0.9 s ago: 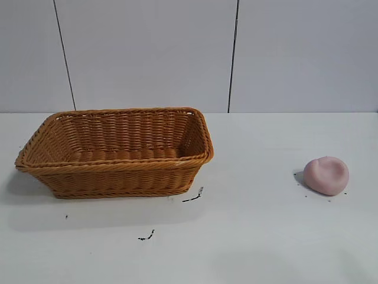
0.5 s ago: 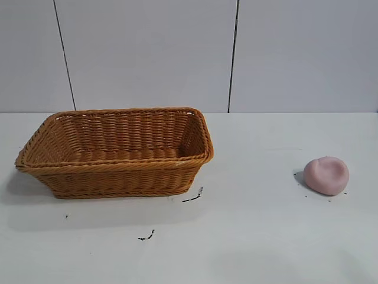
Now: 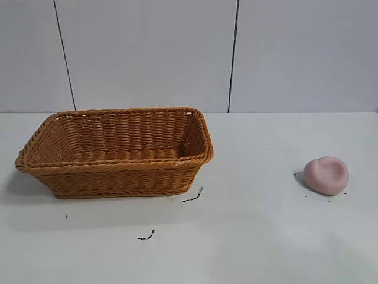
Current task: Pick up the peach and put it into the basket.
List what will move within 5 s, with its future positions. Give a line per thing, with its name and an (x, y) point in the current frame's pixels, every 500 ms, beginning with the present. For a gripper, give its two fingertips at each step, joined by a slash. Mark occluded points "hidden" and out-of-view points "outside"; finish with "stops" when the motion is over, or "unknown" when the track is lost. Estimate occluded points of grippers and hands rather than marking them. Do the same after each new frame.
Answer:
pink peach: (326, 176) (326, 176) (326, 176) (326, 176) (326, 170) (324, 99) (259, 51) (142, 91) (139, 149) (137, 153) (136, 153)
black robot gripper: outside outside (311, 128)/(369, 123) (310, 152)/(358, 147) (309, 174)/(346, 167) (316, 103)/(341, 93) (256, 55)/(274, 44) (139, 97)/(153, 85) (122, 149)/(159, 133) (113, 83)/(165, 73) (238, 61)/(287, 56)

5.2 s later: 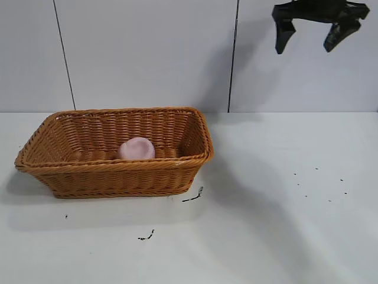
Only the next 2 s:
black robot gripper: (279, 54)/(328, 51) (305, 44)/(358, 43) outside outside outside

